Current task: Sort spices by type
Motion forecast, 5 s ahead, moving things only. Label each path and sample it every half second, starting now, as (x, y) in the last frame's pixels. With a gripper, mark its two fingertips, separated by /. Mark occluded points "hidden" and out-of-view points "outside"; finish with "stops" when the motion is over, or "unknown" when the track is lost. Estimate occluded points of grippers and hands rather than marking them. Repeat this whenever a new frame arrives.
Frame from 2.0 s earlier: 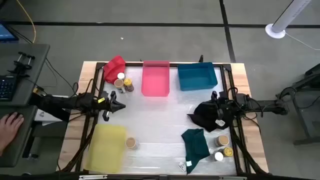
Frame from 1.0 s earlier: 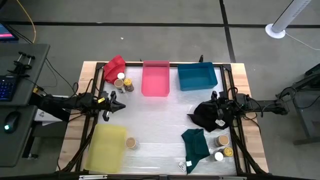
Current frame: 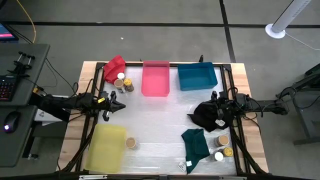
robot's right gripper: (201, 104)/(201, 104) (201, 104)/(201, 104) (201, 104)/(201, 104) (201, 104)/(201, 104) (201, 104)/(201, 104) (201, 104)/(201, 104) (201, 104)/(201, 104) (215, 82)/(215, 82) (199, 119)/(201, 116) (219, 145)/(226, 137) (221, 143)/(230, 137)

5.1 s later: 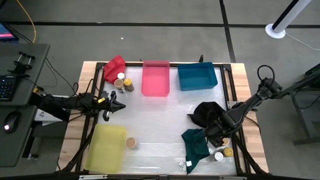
brown-lidded spice jar: (221, 141) (221, 141) (221, 141) (221, 141) (221, 141) (221, 141) (221, 141) (221, 141) (213, 108) (206, 78) (207, 77)
robot's right gripper: (222, 143)/(230, 136) (222, 145)/(229, 137) (222, 144)/(229, 137) (223, 145)/(229, 137) (221, 144)/(229, 136) (219, 145)/(227, 137) (220, 146)/(229, 138) (220, 147)/(227, 140) (199, 117)/(206, 113) (204, 79)/(213, 77) (206, 80)/(213, 75)

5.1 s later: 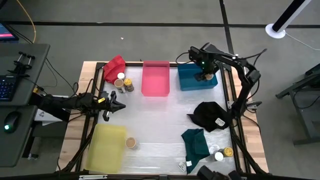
brown-lidded spice jar: (207, 77) (211, 78) (213, 81) stops
robot's left gripper: (126, 107)/(126, 107) (126, 107)/(126, 107) (126, 107)/(126, 107) (126, 107)/(126, 107) (126, 107)/(126, 107) (124, 104)/(124, 104) (120, 84)/(121, 87) (113, 80)/(121, 85) (114, 80)/(122, 84) (116, 80)/(124, 84) (115, 82)/(123, 86)
robot's right gripper: (207, 79)/(214, 75) (210, 83)/(217, 78) (211, 85)/(217, 80) (212, 85)/(219, 78) (198, 68)/(207, 63) (165, 61)/(169, 57) (161, 68)/(165, 63) (166, 68)/(169, 62) (169, 72)/(172, 65) stops

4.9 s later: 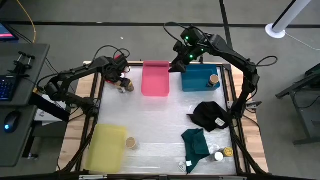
brown-lidded spice jar: (120, 86) (120, 86) (119, 86) (130, 81) (152, 76) (174, 73) (188, 73) (189, 77) (188, 77) (187, 78) (186, 79)
robot's left gripper: (116, 82)/(124, 86) (115, 84)/(121, 87) (111, 86)/(116, 89) (120, 78)/(125, 82) (149, 74)/(153, 79) (176, 70)/(178, 75) (182, 72)/(185, 77) (184, 74)/(186, 80) stops
robot's right gripper: (169, 72)/(171, 65) (169, 72)/(172, 65) (168, 75)/(169, 68) (175, 78)/(176, 71) (184, 75)/(186, 68) (192, 72)/(202, 65) (195, 78)/(204, 73) (195, 72)/(196, 72) (194, 75)/(194, 75) (193, 76)/(193, 76) (190, 77)/(190, 77)

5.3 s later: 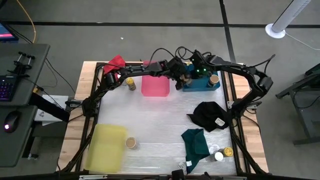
brown-lidded spice jar: (186, 80) (187, 82) (187, 82) (187, 82) (187, 82) (187, 82) (188, 82) (196, 82) (200, 82) (203, 82) (203, 82)
robot's left gripper: (184, 76)/(186, 83) (182, 77)/(184, 85) (175, 68)/(178, 75) (170, 57)/(170, 57) (143, 63)/(143, 63) (138, 66)/(138, 66) (138, 66)/(138, 66) (138, 66)/(138, 66) (138, 66)/(138, 66) (138, 68)/(138, 68) (133, 70)/(133, 70)
robot's right gripper: (191, 78)/(191, 78) (194, 79)/(194, 79) (194, 71)/(194, 71) (184, 76)/(184, 76) (179, 77)/(179, 77) (179, 76)/(179, 76) (182, 77)/(182, 77) (192, 79)/(192, 79) (200, 79)/(200, 79) (197, 79)/(197, 79) (181, 68)/(181, 68)

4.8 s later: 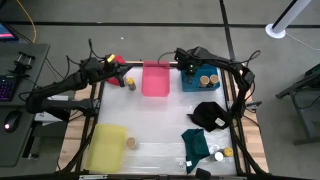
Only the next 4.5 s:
brown-lidded spice jar: (132, 143) (132, 143) (132, 143) (132, 143) (132, 143) hidden hidden hidden hidden (126, 156)
robot's left gripper: (133, 65)/(133, 65) (138, 85)/(138, 85) (128, 120)/(128, 121) (124, 144)/(119, 154) (130, 142)/(127, 153) (131, 135)/(128, 149) (132, 133)/(129, 147) (132, 135)/(128, 149) (133, 138)/(127, 152) (134, 136)/(129, 148)
robot's right gripper: (189, 74)/(189, 74) (173, 70)/(173, 70) (171, 114)/(171, 114) (181, 128)/(183, 120) (178, 126)/(181, 115) (177, 123)/(180, 112) (177, 119)/(180, 108) (176, 116)/(179, 105) stops

